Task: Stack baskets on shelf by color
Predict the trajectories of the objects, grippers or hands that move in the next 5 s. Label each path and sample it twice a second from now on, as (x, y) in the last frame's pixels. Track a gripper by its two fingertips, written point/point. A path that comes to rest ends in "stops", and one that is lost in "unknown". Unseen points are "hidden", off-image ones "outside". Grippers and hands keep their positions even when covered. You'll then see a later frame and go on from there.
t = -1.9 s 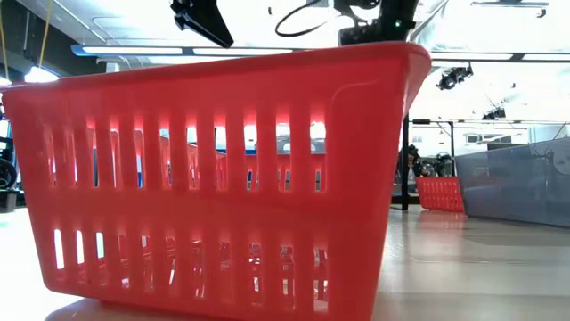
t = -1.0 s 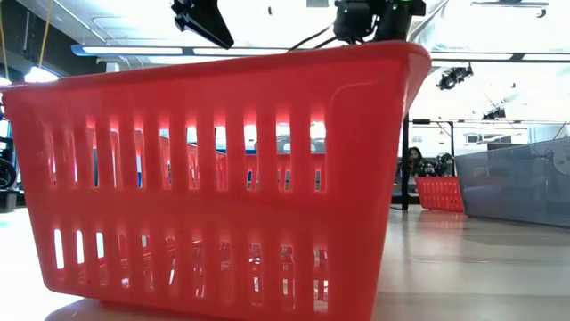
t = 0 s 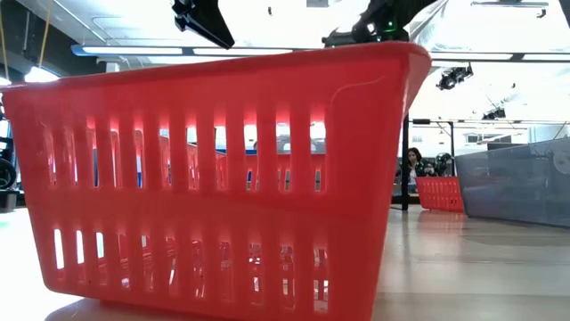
robot's left gripper: (230, 48)/(233, 46) (230, 48)/(233, 46) (230, 51)/(232, 49) (230, 51)/(232, 49) (230, 51)/(232, 49) (230, 51)/(232, 49) (230, 50)/(231, 46) (187, 41)/(182, 32) outside outside outside
robot's right gripper: (368, 150)/(368, 150) (371, 151)/(371, 151) (373, 158)/(373, 158) (371, 156)/(371, 156) (375, 156)/(373, 155) (373, 142)/(371, 142) (374, 120)/(374, 122) (385, 109)/(387, 112) (389, 96)/(391, 101) (409, 82)/(409, 89) (410, 79)/(411, 86)

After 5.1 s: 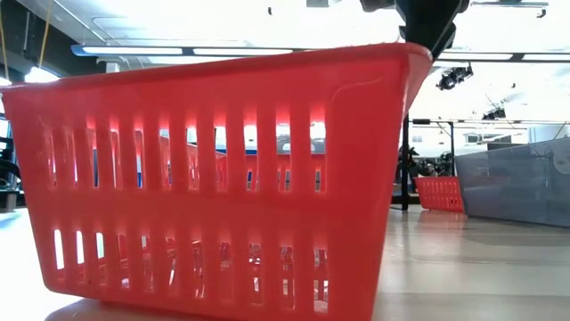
gray translucent bin: hidden hidden hidden hidden hidden (42, 144) (130, 92) (218, 40) (236, 55) (253, 70) (269, 84)
robot's left gripper: outside outside outside outside outside outside outside (187, 12)/(187, 12) (231, 48)/(231, 48) (249, 62)/(249, 62) (266, 59)/(266, 59)
robot's right gripper: (410, 79)/(411, 86) (407, 80)/(408, 86) (407, 80)/(408, 86) (408, 80)/(409, 86) (408, 80)/(409, 86) (421, 71)/(422, 78) (415, 28)/(416, 39) outside (359, 3)/(366, 9) (353, 20)/(360, 24) (351, 27)/(359, 31)

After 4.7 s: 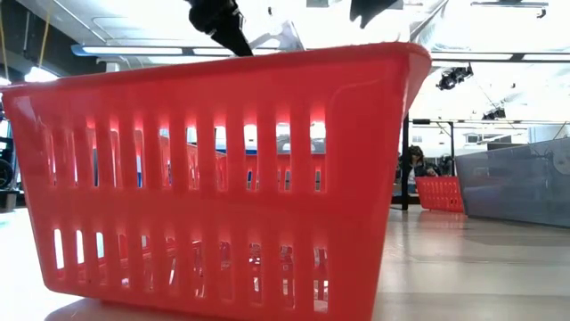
gray translucent bin: (260, 76) (275, 89) (287, 107) (293, 122) (296, 133) (298, 140) (299, 147) stops
robot's left gripper: (254, 62)/(254, 62) (271, 65)/(271, 65) (272, 96)/(272, 96) (273, 106)/(273, 106) (271, 117)/(271, 117) (273, 119)/(273, 119) (272, 118)/(272, 119) (279, 114)/(278, 115) (264, 93)/(263, 93) (246, 103)/(249, 102) (252, 122)/(256, 122)
robot's right gripper: (352, 23)/(360, 27) (351, 29)/(359, 32) (351, 29)/(359, 33) (351, 29)/(359, 33) (351, 29)/(359, 33) (351, 29)/(359, 33) (351, 29)/(359, 33) (351, 29)/(359, 33) (352, 30)/(359, 33) (352, 43)/(358, 46) (353, 53)/(358, 56)

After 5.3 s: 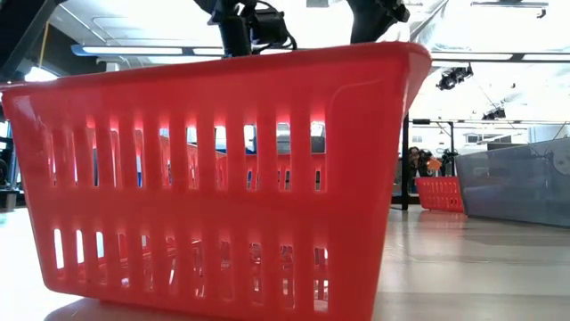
robot's left gripper: (247, 123)/(251, 123) (250, 134)/(253, 135) (254, 134)/(258, 134) (252, 128)/(256, 129) (247, 88)/(250, 86) (244, 66)/(247, 63) (243, 68)/(247, 64) (240, 54)/(243, 50) stops
robot's right gripper: (353, 53)/(358, 56) (353, 53)/(358, 56) (353, 53)/(358, 56) (353, 53)/(358, 56) (376, 56)/(380, 57) (420, 61)/(424, 61) (453, 76)/(458, 79) (446, 114)/(454, 118) (456, 148)/(465, 151) (459, 166)/(468, 168) (462, 181)/(471, 182)

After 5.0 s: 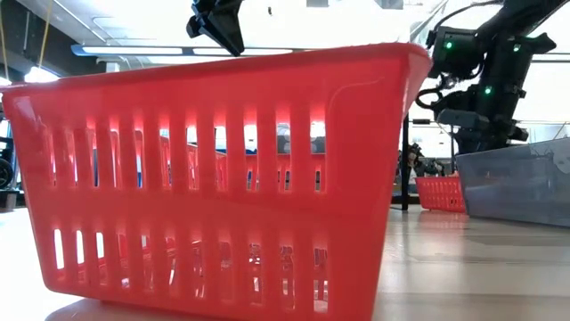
red slotted basket: (448, 193) (456, 194) (460, 173) (460, 123) (420, 75) (379, 57) hidden hidden hidden hidden hidden
robot's right gripper: (462, 181)/(471, 182) (467, 191)/(471, 191) (457, 162)/(457, 162) (449, 108)/(449, 108) (417, 46)/(417, 46) (381, 47)/(381, 47) (376, 92)/(376, 92) (383, 117)/(383, 117) (378, 119)/(378, 119) (377, 134)/(377, 134) (377, 137)/(377, 137)

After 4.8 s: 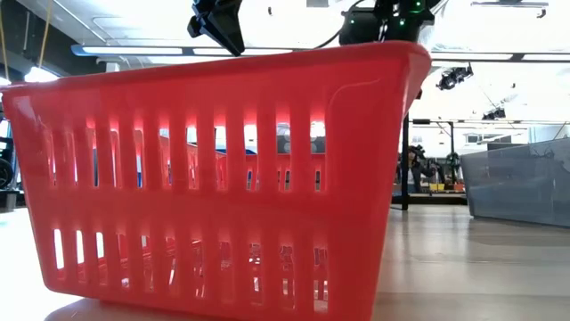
robot's left gripper: (239, 55)/(242, 53) (239, 55)/(242, 53) (239, 55)/(242, 53) (239, 55)/(243, 51) (224, 53)/(227, 49) (184, 59)/(186, 53) (147, 28)/(146, 18) outside outside outside outside
robot's right gripper: (377, 137)/(377, 137) (378, 138)/(376, 137) (378, 136)/(376, 134) (375, 112)/(374, 112) (394, 98)/(392, 101) (437, 78)/(433, 84) (526, 31)/(515, 45) outside outside outside outside

